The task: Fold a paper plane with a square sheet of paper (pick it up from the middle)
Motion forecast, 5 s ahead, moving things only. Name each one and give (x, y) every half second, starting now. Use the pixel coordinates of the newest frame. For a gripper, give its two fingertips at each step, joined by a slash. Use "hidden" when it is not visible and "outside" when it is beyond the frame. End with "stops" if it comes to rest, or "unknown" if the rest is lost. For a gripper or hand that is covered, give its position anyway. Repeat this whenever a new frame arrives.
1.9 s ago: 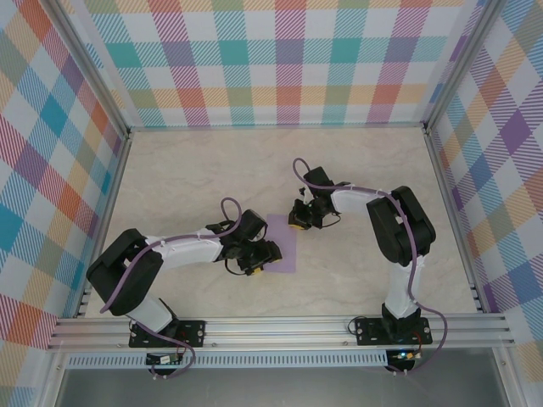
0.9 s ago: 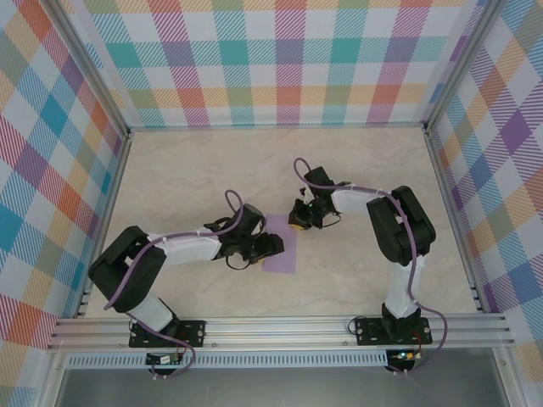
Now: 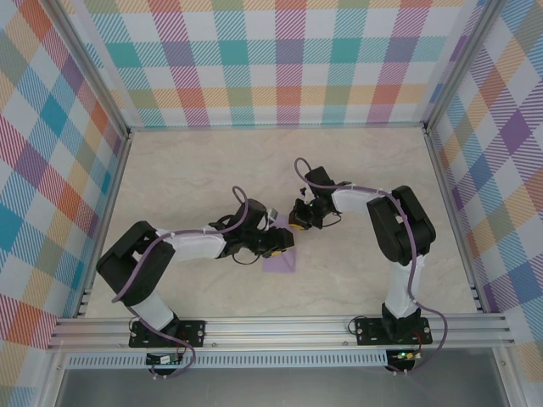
robot's left gripper: (285, 249)/(294, 244) (285, 248)/(296, 243) (286, 246)/(293, 243) (286, 246)/(293, 243) (285, 246)/(292, 243) (279, 241)/(286, 238) (272, 241)/(278, 239) (276, 246)/(281, 244) (283, 244)/(287, 242) stops
robot's right gripper: (291, 224)/(292, 225) (293, 213)/(299, 216) (302, 238)/(309, 242) (297, 243)/(303, 247) (296, 245)/(297, 245) (293, 243)/(293, 243) (289, 240)/(290, 240) (291, 241)/(291, 241) stops

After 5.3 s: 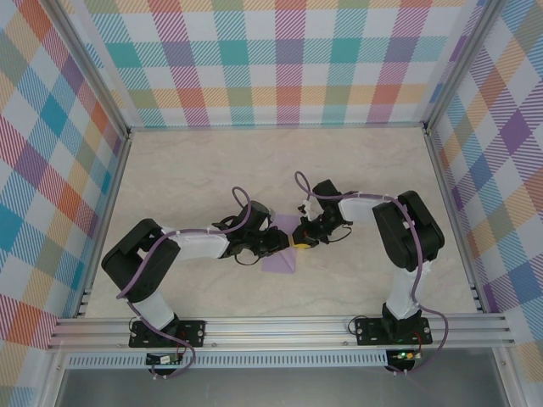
robot's left gripper: (285, 247)/(289, 245) (284, 248)/(287, 247) (283, 250)/(286, 249) (283, 250)/(286, 249) (283, 251)/(286, 249) (282, 253)/(285, 251) (281, 253)/(284, 252) (281, 253)/(283, 252) (280, 250)/(282, 249) (279, 247)/(281, 247) (268, 240)/(270, 239)
robot's right gripper: (292, 246)/(293, 246) (291, 246)/(292, 246) (291, 246)/(292, 246) (291, 246)/(291, 246) (291, 246)/(291, 246) (291, 246)/(292, 246) (297, 236)/(300, 236) (291, 245)/(291, 245) stops

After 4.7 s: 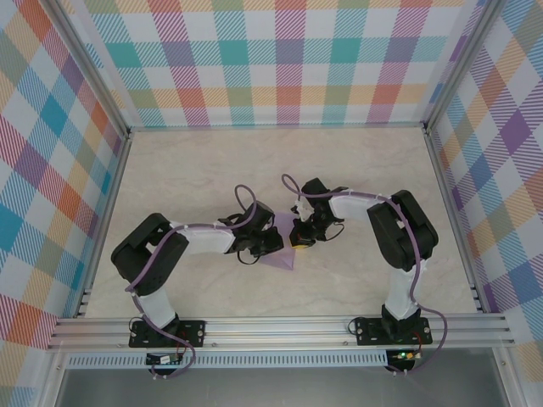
robot's left gripper: (277, 246)/(280, 245) (262, 235)/(264, 234) (276, 240)/(277, 239) (277, 242)/(277, 242) stops
robot's right gripper: (293, 247)/(293, 247) (293, 247)/(294, 247) (293, 247)/(293, 247) (293, 242)/(294, 242) (284, 253)/(284, 253) (282, 261)/(282, 261) (283, 264)/(283, 264) (284, 266)/(285, 266) (294, 277)/(294, 277) (280, 259)/(280, 259) (290, 274)/(290, 274)

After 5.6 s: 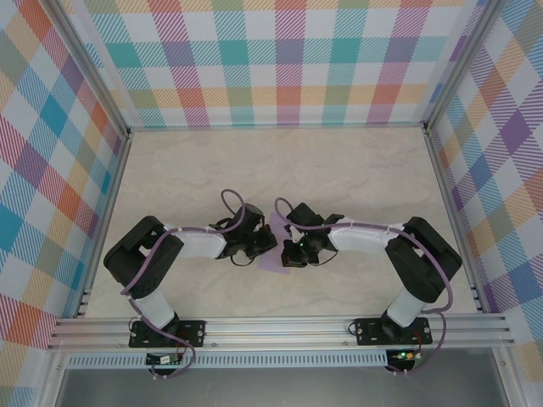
robot's left gripper: (275, 245)/(275, 245) (277, 245)/(277, 245) (280, 254)/(280, 254) (280, 255)/(280, 255) (270, 244)/(270, 244) (259, 234)/(263, 232) (234, 226)/(252, 216) (231, 236)/(252, 223) (250, 248)/(268, 234) (264, 248)/(276, 238) (265, 249)/(277, 240)
robot's right gripper: (284, 265)/(284, 265) (286, 268)/(286, 268) (286, 268)/(286, 268) (286, 268)/(286, 268) (287, 269)/(287, 269) (286, 268)/(286, 268) (281, 235)/(296, 236) (283, 240)/(293, 242) (290, 240)/(290, 240) (290, 239)/(291, 239) (285, 239)/(292, 241)

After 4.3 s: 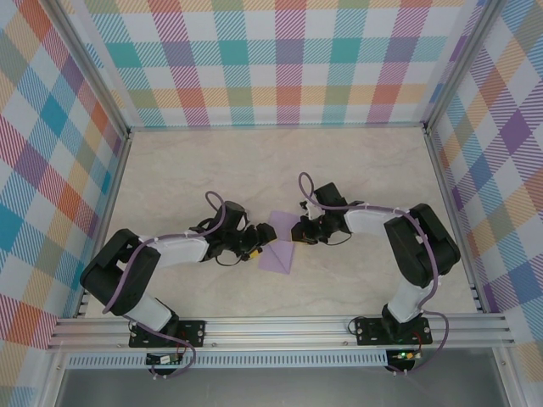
purple sheet of paper: (279, 242) (279, 243) (279, 243) (279, 242) (279, 241) (277, 235) (257, 212) (217, 213) (235, 228) (241, 232) (252, 234)
robot's left gripper: (262, 249)/(276, 239) (265, 249)/(277, 240) (266, 247)/(278, 238) (269, 247)/(280, 239) (276, 243)/(281, 239) (276, 240)/(276, 240) (252, 205)/(253, 205) (231, 211)/(232, 211) (254, 227)/(258, 229) (264, 235)/(275, 238) (275, 239)/(284, 238)
robot's right gripper: (291, 239)/(292, 240) (287, 238)/(294, 241) (286, 243)/(289, 244) (291, 240)/(291, 241) (291, 240)/(293, 242) (296, 223)/(314, 228) (306, 213)/(331, 220) (316, 216)/(343, 223) (317, 213)/(345, 220) (316, 213)/(343, 221) (307, 214)/(325, 221)

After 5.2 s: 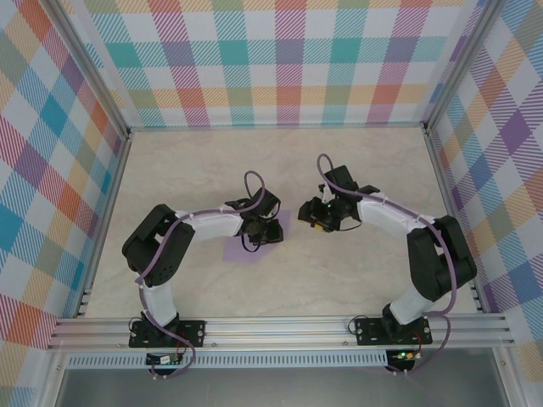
purple sheet of paper: (257, 235) (258, 235) (257, 234) (258, 234) (258, 233) (261, 232) (271, 230) (273, 231) (273, 233) stops
robot's left gripper: (275, 240)/(280, 239) (278, 240)/(278, 240) (268, 236)/(273, 235) (221, 254)/(248, 242) (227, 255)/(248, 246) (244, 247)/(263, 239) (269, 233)/(286, 225) (271, 237)/(280, 231) (270, 243)/(276, 240) (265, 253)/(267, 252) (269, 262)/(271, 261)
robot's right gripper: (300, 219)/(311, 225) (286, 232)/(286, 232) (286, 236)/(286, 236) (286, 236)/(286, 236) (286, 236)/(286, 236) (286, 236)/(286, 236) (286, 230)/(290, 232) (304, 213)/(312, 216) (288, 227)/(291, 229) (272, 237)/(272, 237) (279, 237)/(286, 240)

